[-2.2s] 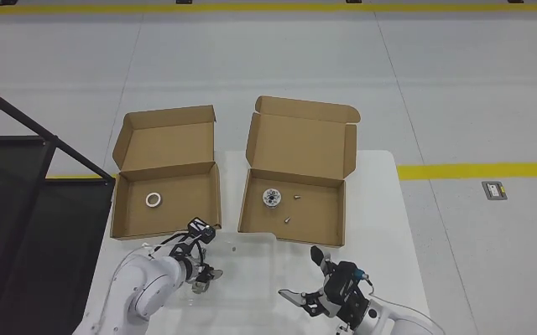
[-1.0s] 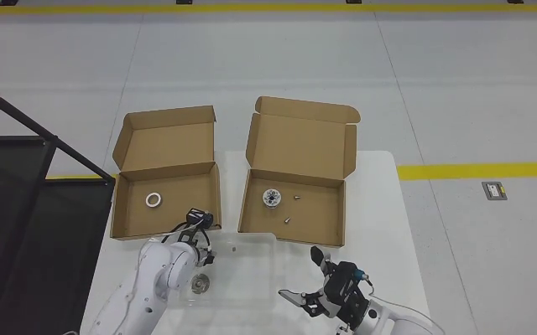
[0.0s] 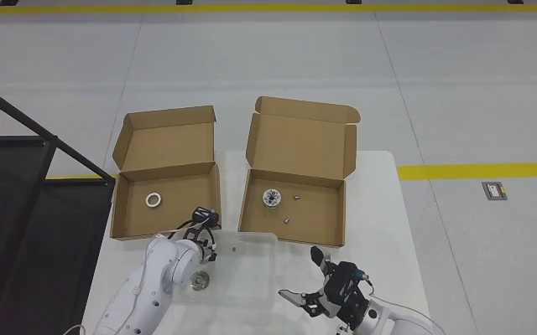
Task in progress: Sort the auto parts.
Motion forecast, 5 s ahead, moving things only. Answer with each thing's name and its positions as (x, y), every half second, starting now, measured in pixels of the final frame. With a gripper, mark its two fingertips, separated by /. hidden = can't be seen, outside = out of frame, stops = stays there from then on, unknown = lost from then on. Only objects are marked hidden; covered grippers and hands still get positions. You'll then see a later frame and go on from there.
small gray metal fitting: hidden hidden (206, 247) (195, 229) (183, 211) (174, 193) stops
left gripper: (202, 247)/(209, 253) (203, 245)/(208, 250) (203, 242)/(207, 248) (191, 224)/(196, 229) (179, 206)/(185, 211) (169, 189)/(175, 193) (172, 192)/(178, 197) (170, 188)/(181, 186) (175, 212)/(189, 215) (183, 243)/(199, 255) (191, 274)/(209, 295)

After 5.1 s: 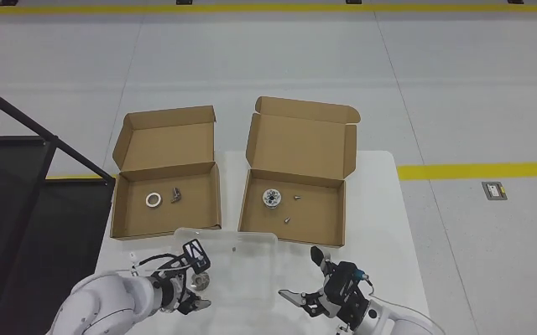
round metal flange: (200, 281) (200, 281) (200, 281) (199, 281) (201, 276) (204, 270) (207, 263) (199, 241) (190, 216) (180, 191) (184, 191)
left gripper: (192, 281)/(211, 303) (188, 275)/(203, 295) (187, 272)/(201, 291) (192, 274)/(201, 287) (197, 271)/(202, 282) (200, 263)/(204, 276) (204, 255)/(207, 270) (196, 234)/(200, 247) (186, 210)/(191, 220) (176, 186)/(181, 193) (180, 186)/(185, 193)

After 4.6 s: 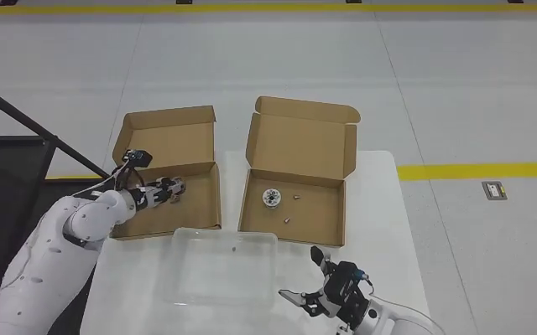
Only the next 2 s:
round metal flange: (178, 186) (185, 192) (192, 199) stops
left gripper: (174, 181)/(180, 188) (182, 187)/(186, 195) (190, 194)/(193, 202) (185, 194)/(198, 208) (176, 192)/(202, 213)

